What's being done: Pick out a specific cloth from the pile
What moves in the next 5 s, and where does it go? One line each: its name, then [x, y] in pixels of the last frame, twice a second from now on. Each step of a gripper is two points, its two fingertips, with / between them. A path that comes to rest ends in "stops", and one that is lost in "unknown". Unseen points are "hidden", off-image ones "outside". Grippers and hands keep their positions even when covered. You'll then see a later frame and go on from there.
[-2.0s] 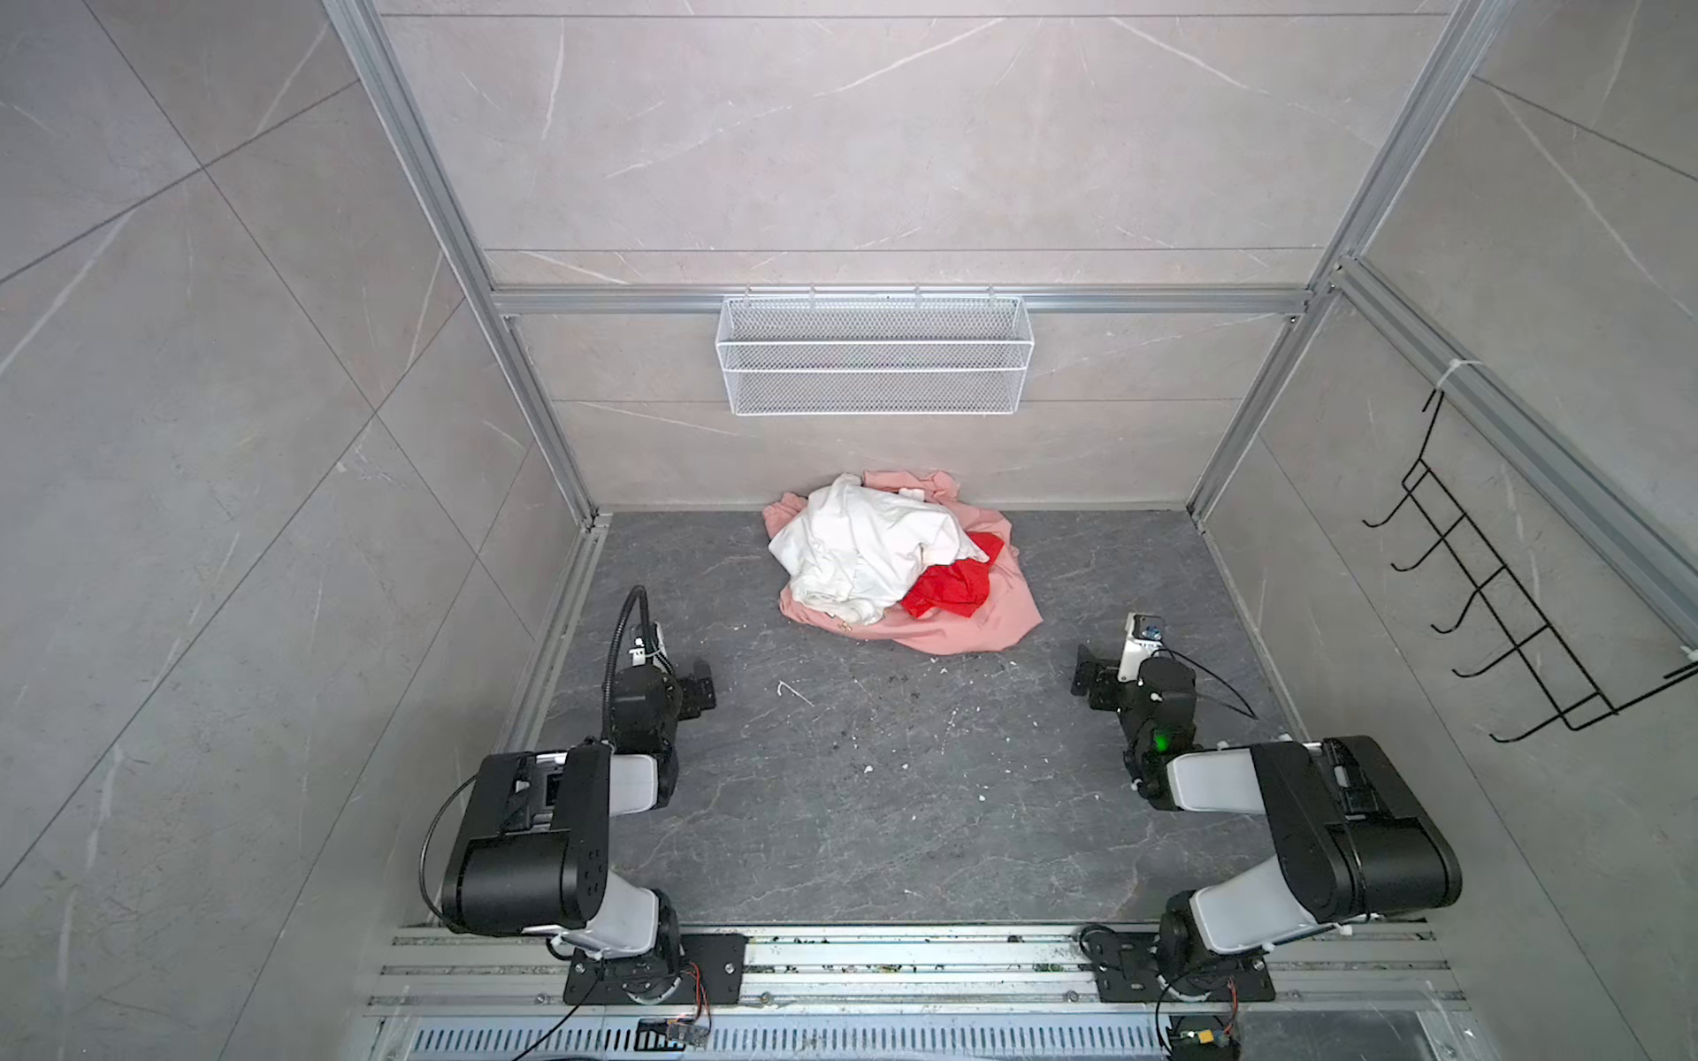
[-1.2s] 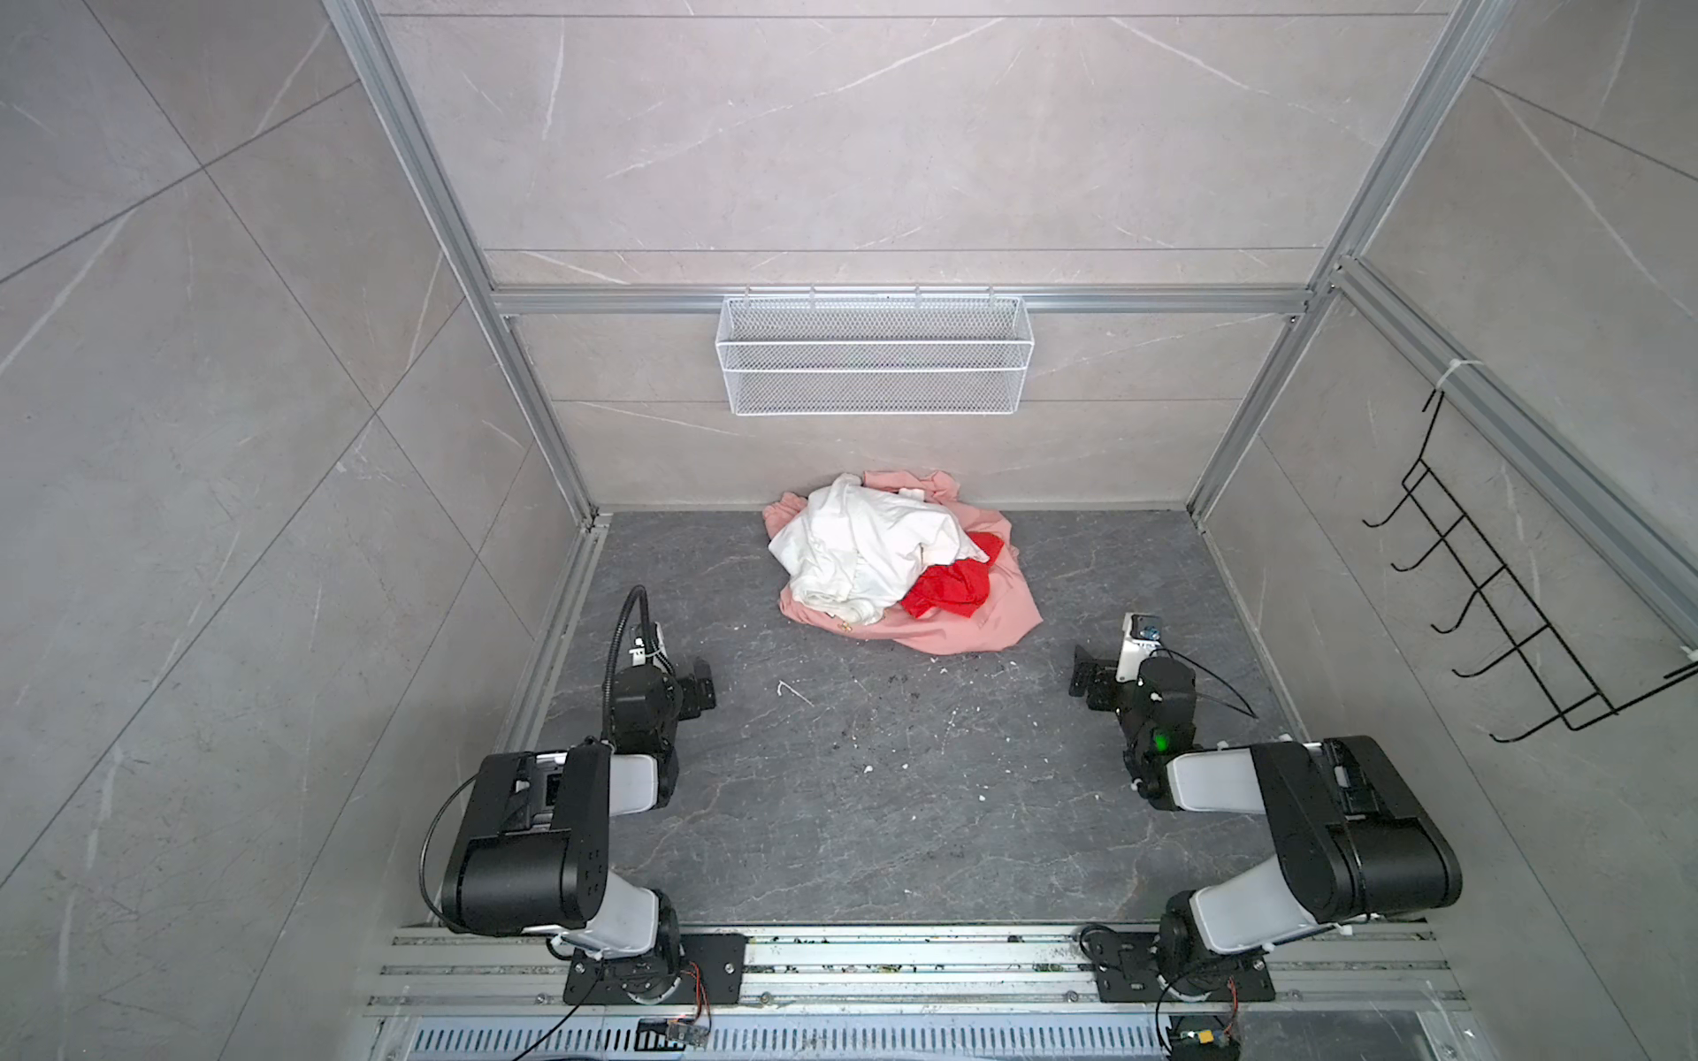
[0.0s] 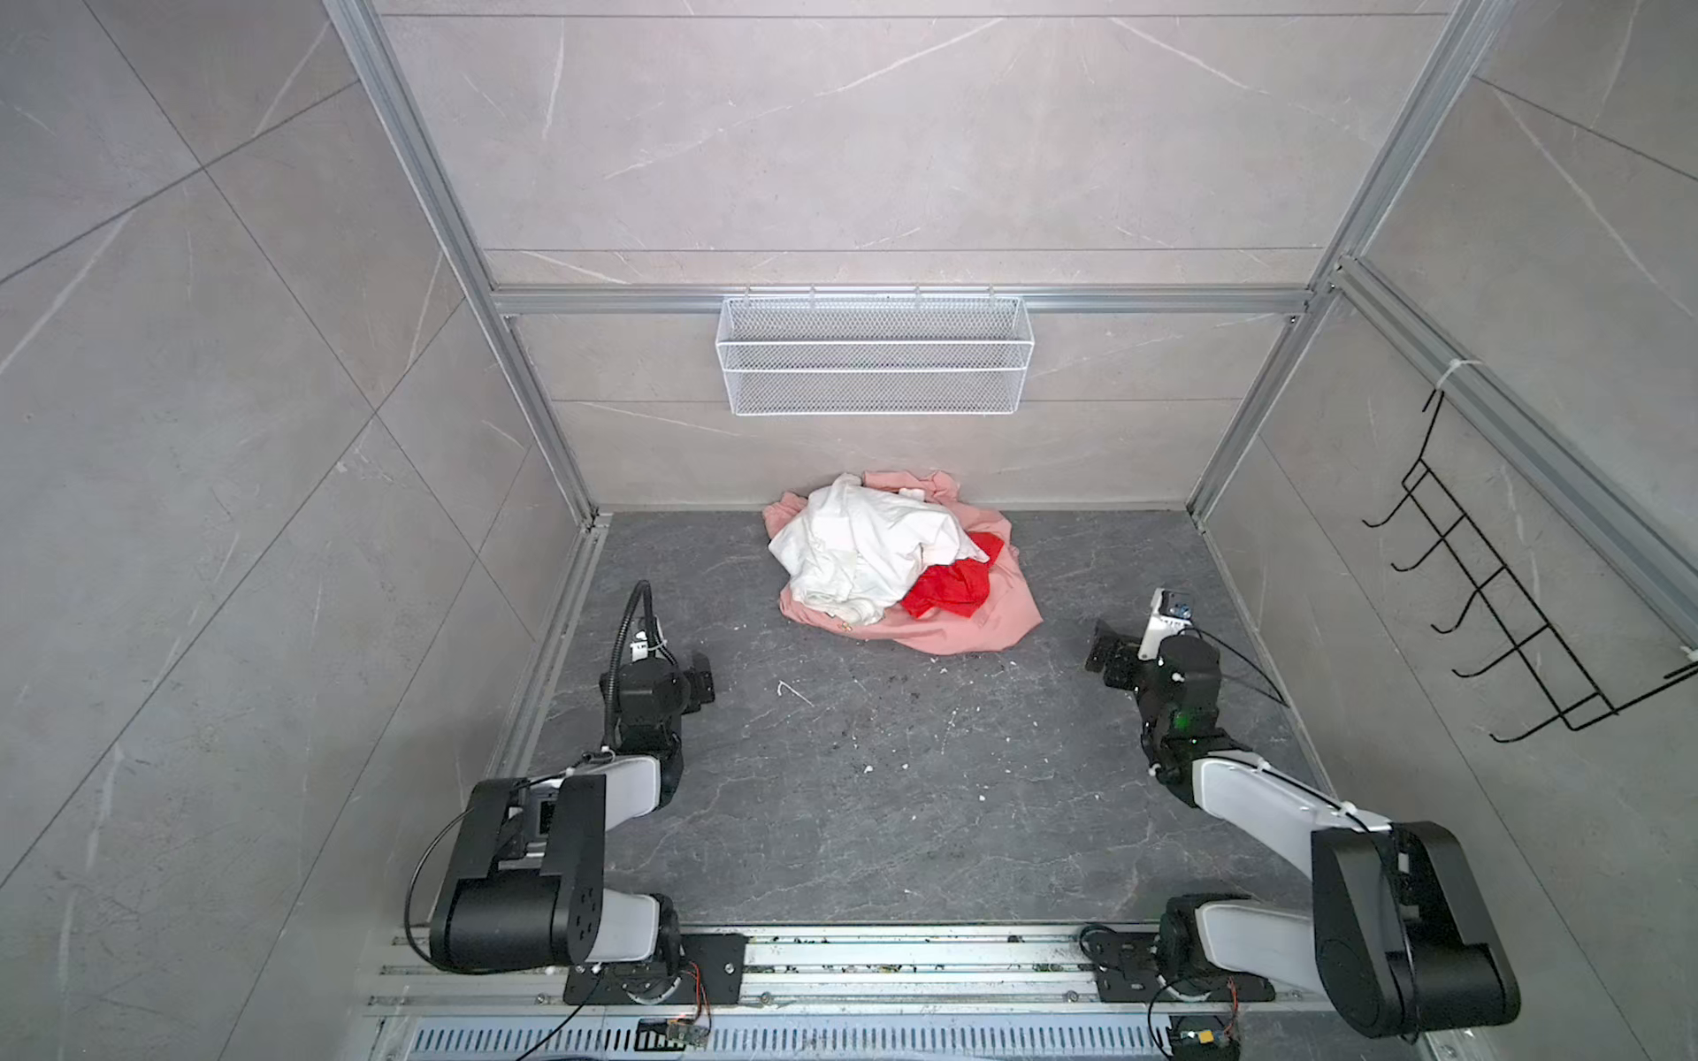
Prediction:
left gripper: [706, 658]/[714, 698] [719, 594]/[727, 637] [772, 594]/[780, 634] [804, 586]/[812, 629] stops
right gripper: [1098, 626]/[1088, 666] [1085, 594]/[1074, 634] [1032, 565]/[1019, 599] [1003, 570]/[998, 605] [990, 573]/[990, 607] [977, 578]/[980, 610] [971, 578]/[977, 610] [965, 572]/[970, 598] [957, 566]/[961, 582] [946, 548]/[949, 556] [942, 525]/[945, 533]

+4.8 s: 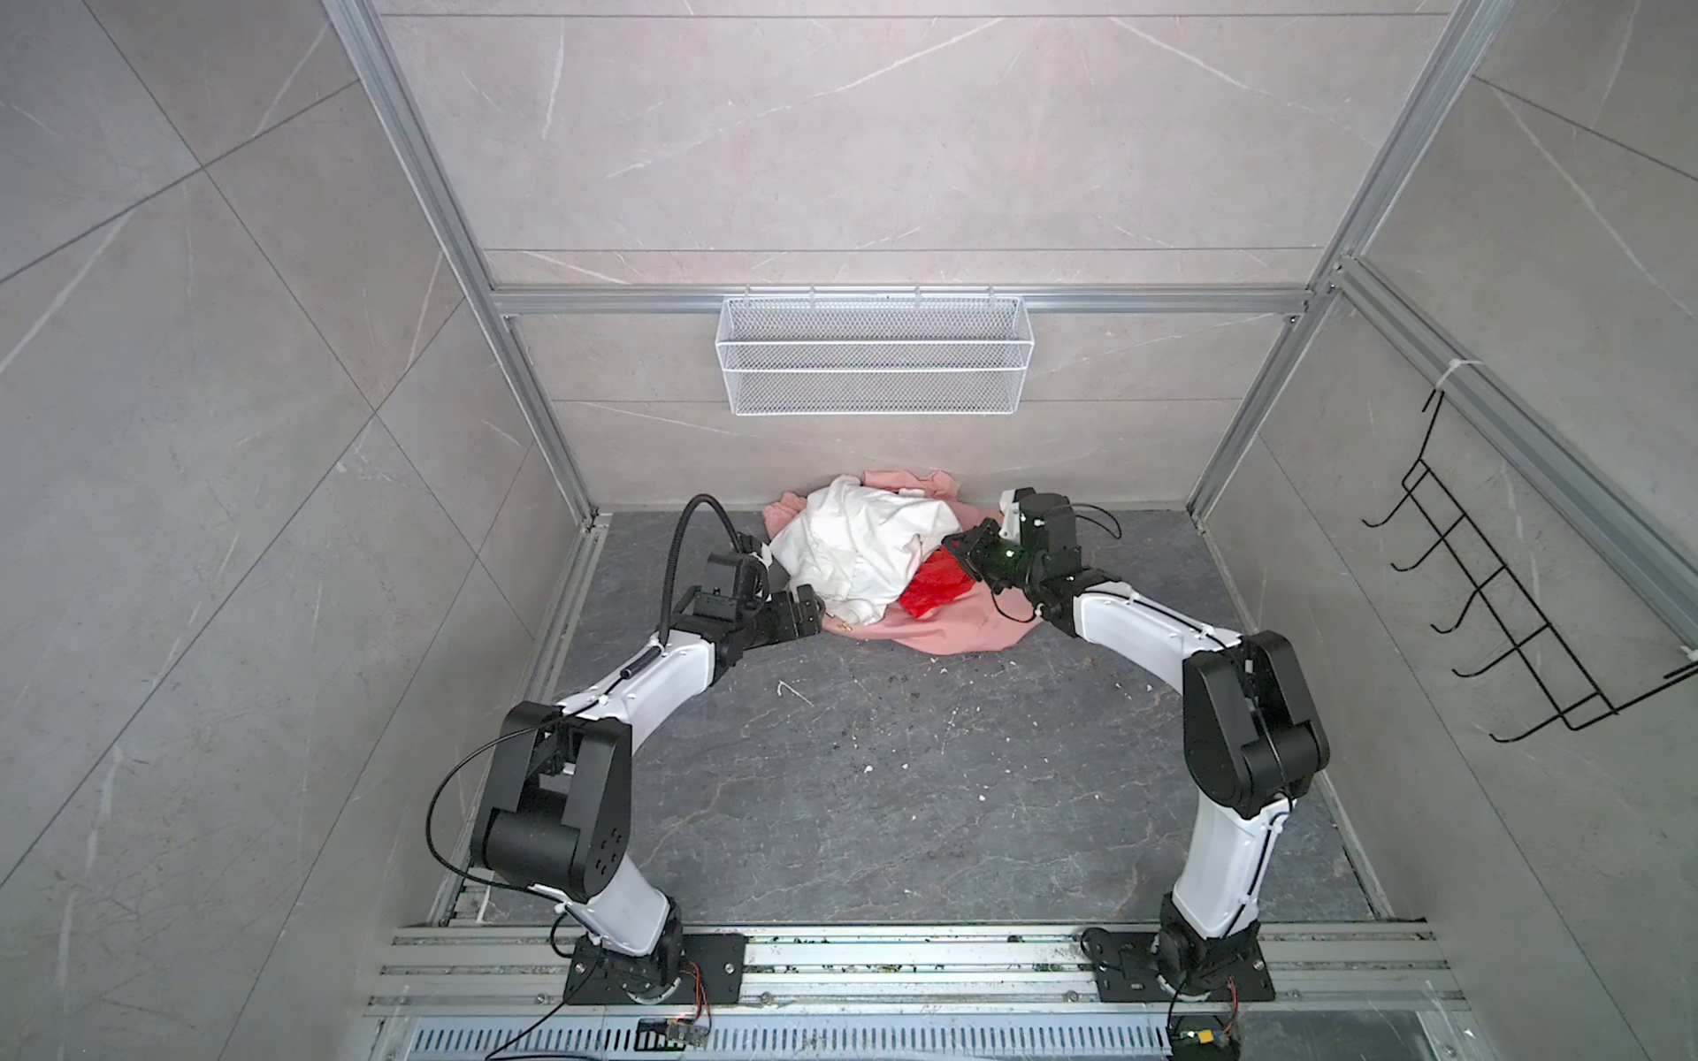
red cloth: [937, 576] [937, 564] [940, 554] [953, 548] [962, 541] [969, 531] [989, 514] [1004, 497] [1007, 495] [1000, 507] [1023, 490]
white cloth: [860, 544] [854, 542] [850, 539] [858, 547] [866, 553] [874, 553] [896, 555] [914, 566] [901, 613] [873, 682] [868, 695]
pink hoodie: [907, 570] [907, 570] [911, 574] [922, 584] [931, 593] [939, 598] [957, 606] [974, 613] [976, 594] stops
left gripper: [812, 586]/[823, 629] [810, 590]/[819, 633] [807, 593]/[817, 636] [808, 594]/[817, 637] [812, 597]/[818, 638] [813, 599]/[818, 639] [809, 599]/[816, 639] [809, 599]/[817, 639] [809, 599]/[817, 639] [811, 599]/[819, 639] [858, 607]/[853, 646]
right gripper: [942, 538]/[945, 546] [942, 505]/[945, 513] [942, 481]/[945, 489] [947, 462]/[950, 470] [952, 446]/[955, 454] [961, 425]/[964, 433] [982, 396]/[985, 405] [1007, 360]/[1010, 370] [1063, 296]/[1064, 307] [1076, 288]/[1078, 298] [1119, 245]/[1119, 257]

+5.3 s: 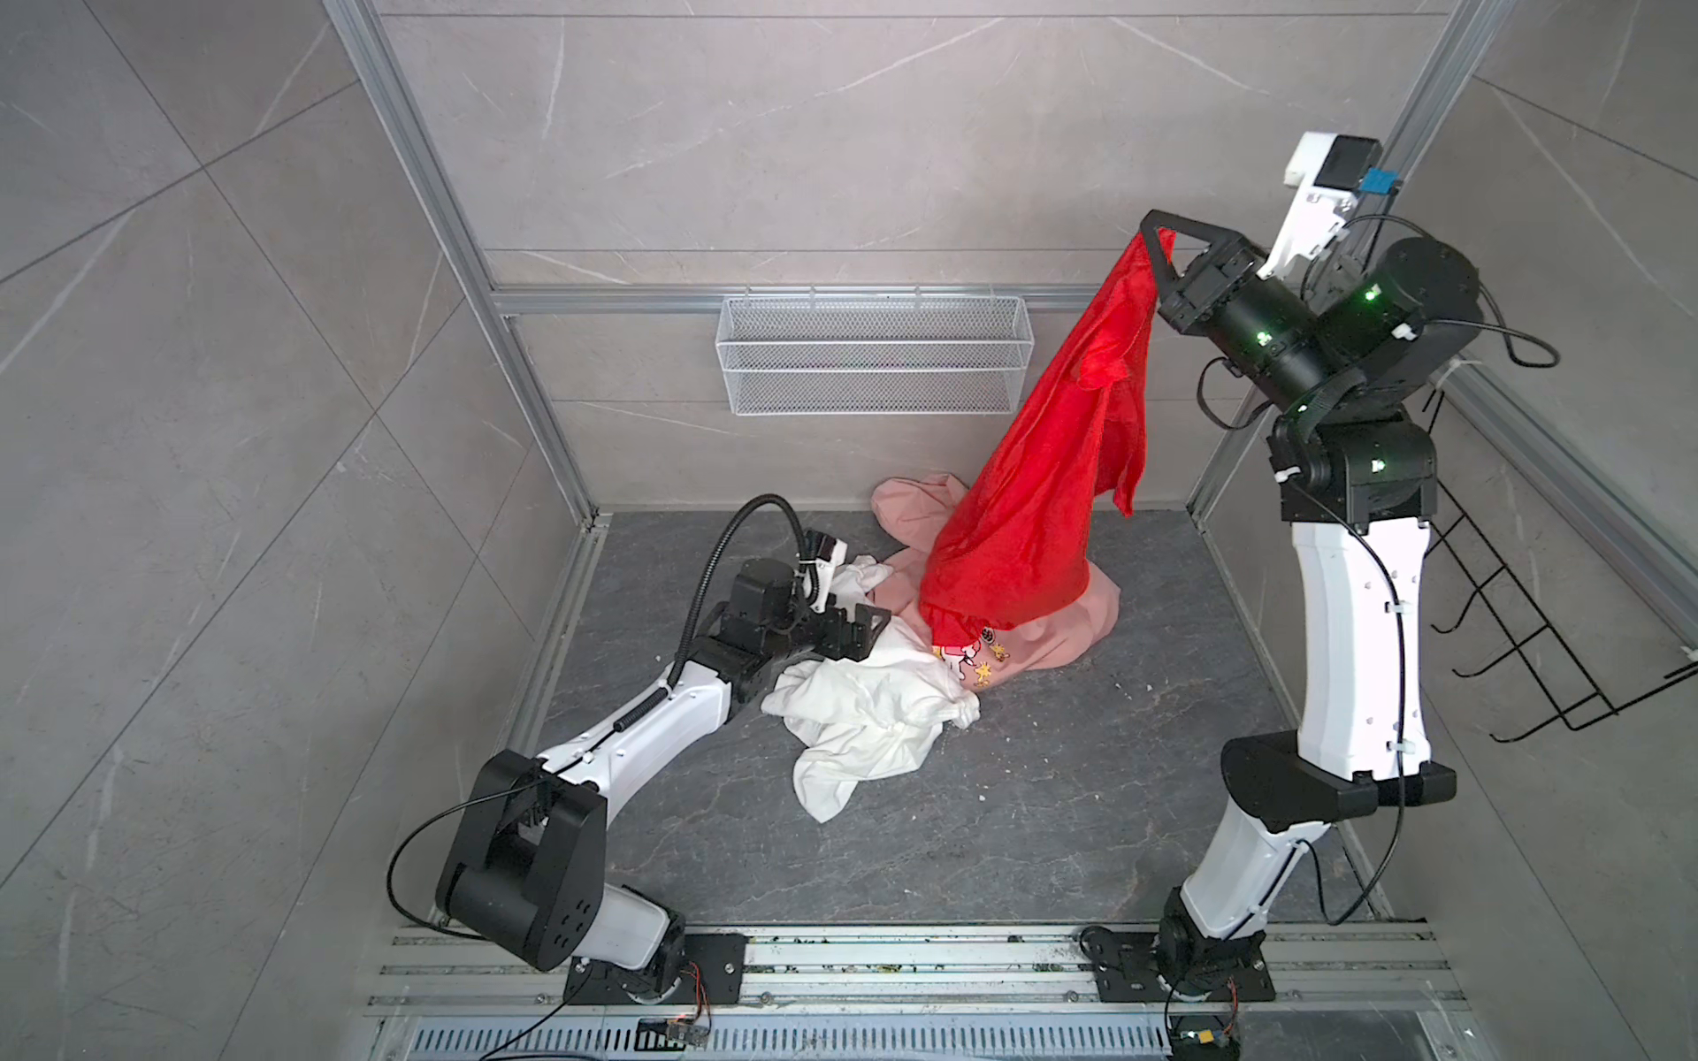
red cloth: [1040, 477] [1083, 484] [1097, 495] [1113, 543] [1124, 579] [1207, 721] [1144, 804] [1090, 794] [1079, 808] stops
left gripper: [889, 613]/[875, 650] [984, 588]/[954, 624] [1046, 569]/[1005, 604] [1031, 553]/[1023, 565] [1081, 539]/[1079, 555] [1153, 683]/[1147, 698] [1116, 773]/[1107, 787] [1084, 768]/[1073, 784] [1088, 763]/[1073, 780] [1077, 763]/[1055, 783] [1074, 772]/[1035, 801]
right gripper: [1149, 215]/[1146, 228] [1179, 210]/[1176, 223] [1191, 224]/[1185, 238] [1233, 319]/[1228, 333] [1259, 440]/[1253, 453] [1333, 521]/[1326, 534] [1223, 626]/[1218, 644] [1153, 653]/[1147, 683] [1124, 688]/[1116, 719] [1111, 687]/[1105, 718] [1122, 671]/[1109, 703]

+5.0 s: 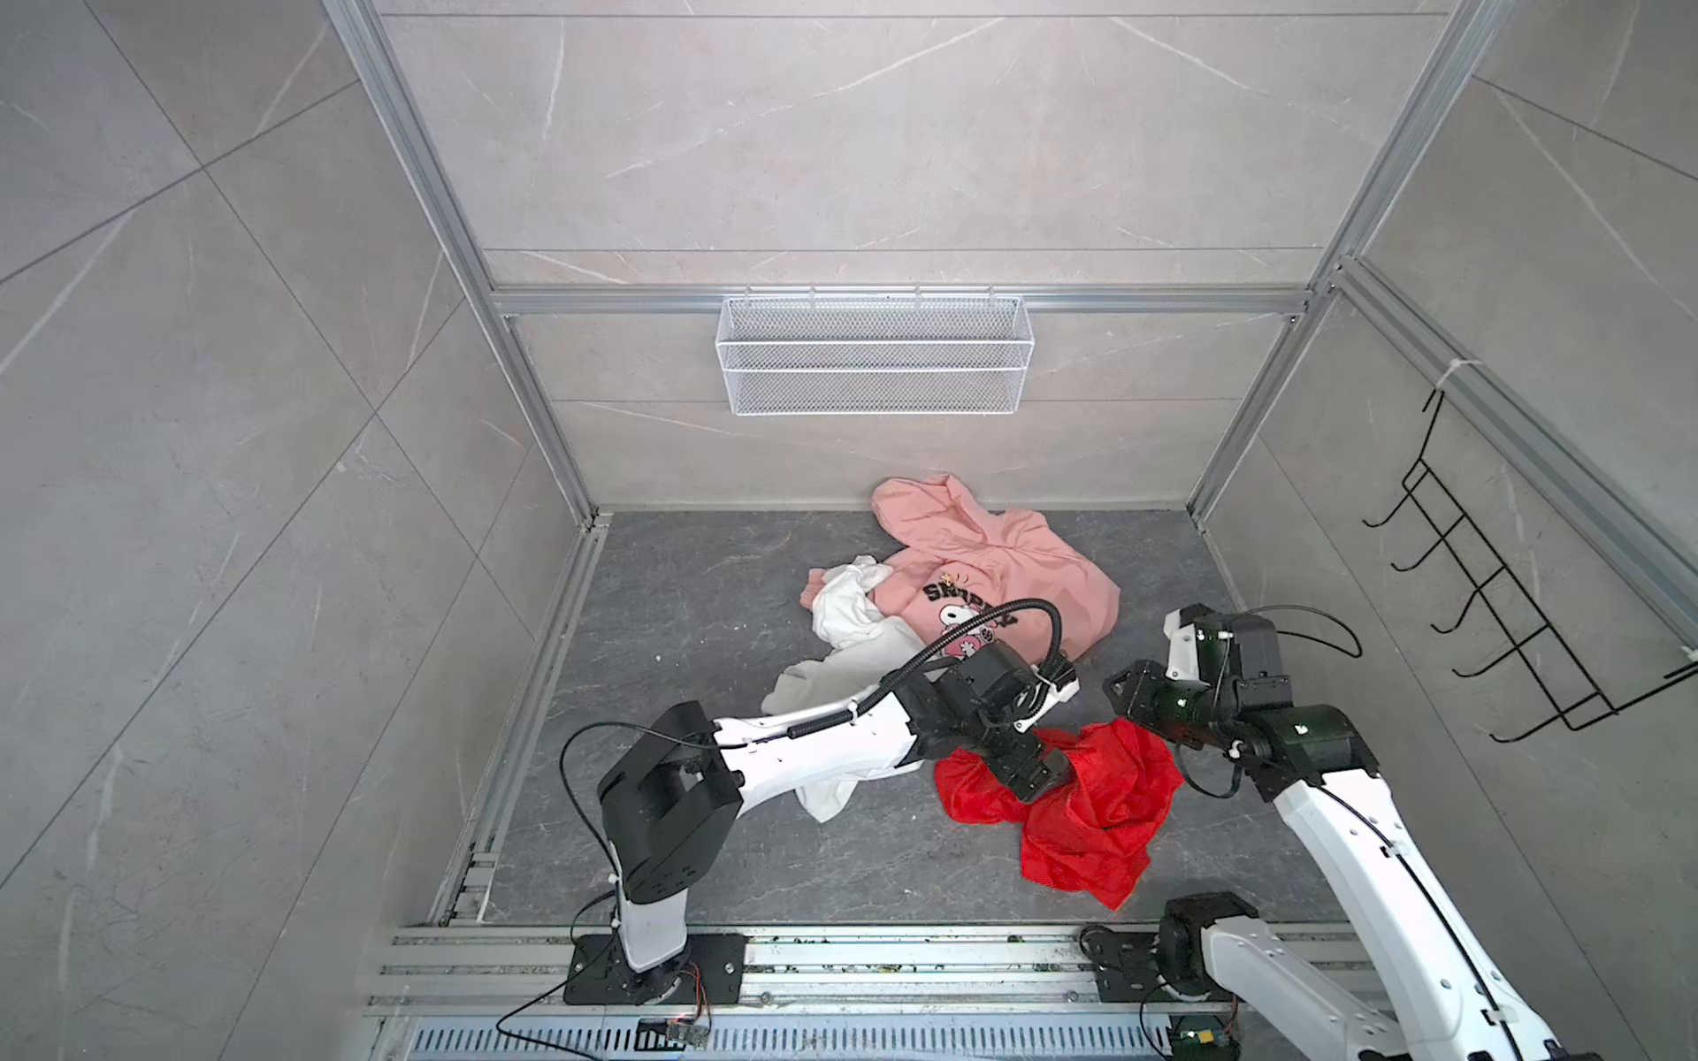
red cloth: [1072, 804] [1067, 806] [1024, 801] [998, 809] [1016, 822] stops
left gripper: [1074, 772]/[1035, 801] [1027, 759]/[995, 790] [1008, 745]/[974, 780] [974, 743]/[942, 777] [955, 727]/[923, 764] [947, 708]/[917, 751] [835, 670]/[823, 714] [704, 634]/[712, 676] [693, 656]/[704, 696] stops
right gripper: [1122, 671]/[1109, 703] [1098, 706]/[1085, 740] [1022, 764]/[1014, 806] [1000, 769]/[992, 809] [1014, 777]/[1003, 820] [1024, 721]/[1018, 767] [1068, 673]/[1060, 716] [1114, 638]/[1104, 675] [1094, 669]/[1084, 704] [1085, 655]/[1074, 690] [1082, 651]/[1072, 688]

